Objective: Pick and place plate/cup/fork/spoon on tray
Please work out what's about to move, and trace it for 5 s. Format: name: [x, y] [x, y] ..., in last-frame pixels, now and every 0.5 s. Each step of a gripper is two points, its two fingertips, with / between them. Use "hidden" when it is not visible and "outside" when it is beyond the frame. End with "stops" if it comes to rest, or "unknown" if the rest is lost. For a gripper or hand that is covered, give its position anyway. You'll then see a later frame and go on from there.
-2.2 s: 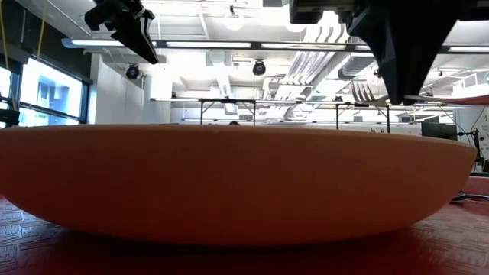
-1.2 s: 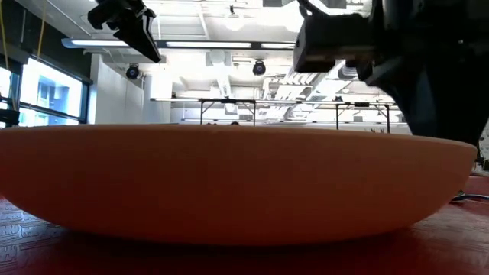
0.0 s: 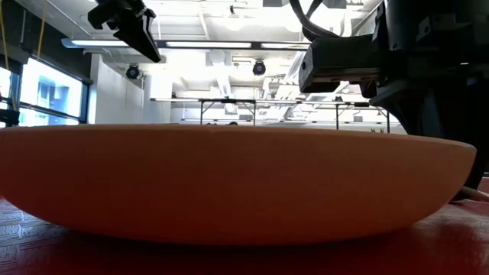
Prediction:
metal fork with pink handle: [460, 191] [457, 195] [454, 199] stops
orange plate: [226, 183] [221, 183] [216, 183] stops
robot's left gripper: [158, 60]/[158, 60] [158, 60]/[158, 60] [158, 60]/[158, 60] [158, 60]/[158, 60] [158, 63]/[158, 64] [137, 77]/[138, 72] [91, 35]/[86, 20] outside outside outside outside
robot's right gripper: [460, 196]/[464, 196] [452, 196]/[470, 196] [445, 194]/[477, 194] [442, 162]/[472, 162] [406, 94]/[427, 95] [379, 54]/[392, 56] [357, 55]/[366, 56] [351, 64]/[359, 64] stops

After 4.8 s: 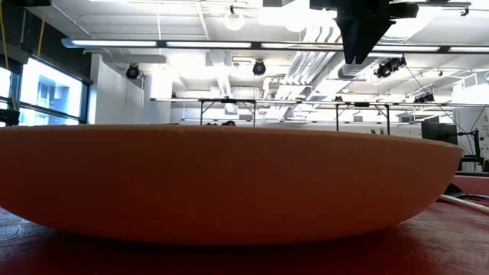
pink faceted translucent cup: hidden hidden hidden hidden hidden hidden hidden [79, 68] [103, 60] [96, 97] [97, 103]
robot's left gripper: outside outside outside outside outside outside [18, 37]/[17, 36] [91, 47]/[90, 47] [113, 37]/[113, 36] [111, 66]/[111, 66] [113, 74]/[113, 74]
robot's right gripper: [350, 64]/[358, 65] [348, 64]/[356, 64] [348, 64]/[356, 64] [346, 64]/[354, 64] [346, 64]/[354, 64] [346, 64]/[354, 64] [346, 64]/[354, 64] [342, 63]/[350, 64] [339, 63]/[347, 64] stops

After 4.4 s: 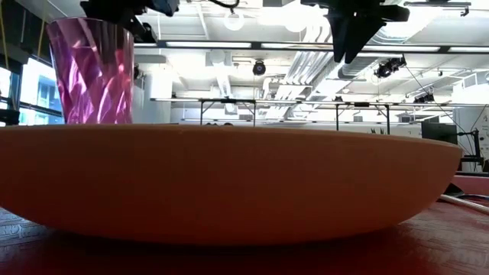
pink faceted translucent cup: [96, 96] [96, 102] [97, 108] [98, 111] [97, 108] [101, 113] stops
robot's left gripper: [113, 65]/[113, 65] [113, 72]/[113, 72] [114, 74]/[113, 73] [116, 75]/[112, 72] [115, 73]/[109, 68] [123, 77]/[115, 70] [124, 78]/[116, 70] [133, 45]/[127, 35] [130, 4]/outside outside outside
robot's right gripper: [339, 63]/[347, 64] [337, 62]/[346, 64] [337, 62]/[345, 63] [337, 62]/[345, 63] [337, 62]/[346, 64] [337, 62]/[346, 64] [338, 62]/[346, 64] [340, 63]/[348, 64] [350, 54]/[358, 56] outside outside

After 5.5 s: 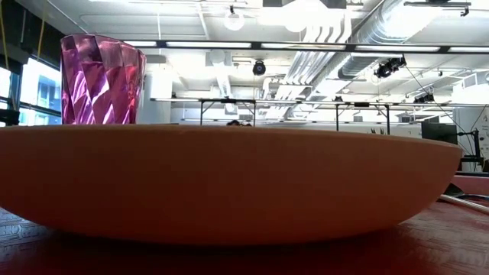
metal fork with pink handle: [452, 201] [452, 201] [452, 201] [451, 201] [446, 200] [442, 199] [436, 199] stops
metal spoon with blue handle: [468, 196] [468, 196] [468, 196] [465, 195] [460, 194] [455, 193] [450, 192] stops

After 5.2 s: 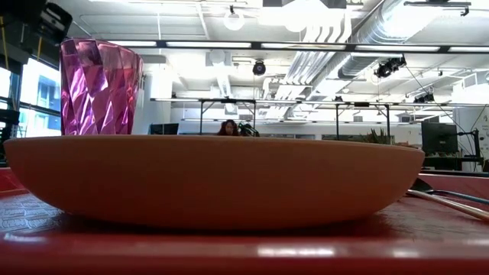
robot's left gripper: outside outside outside [60, 10]/[59, 9] [59, 25]/[58, 24] [59, 28]/[58, 28] stops
robot's right gripper: outside outside outside outside/[378, 1] [385, 34]/[383, 42] [392, 37]/[388, 46] [385, 66]/[382, 74] [386, 81]/[384, 89] [390, 83]/[387, 91] stops

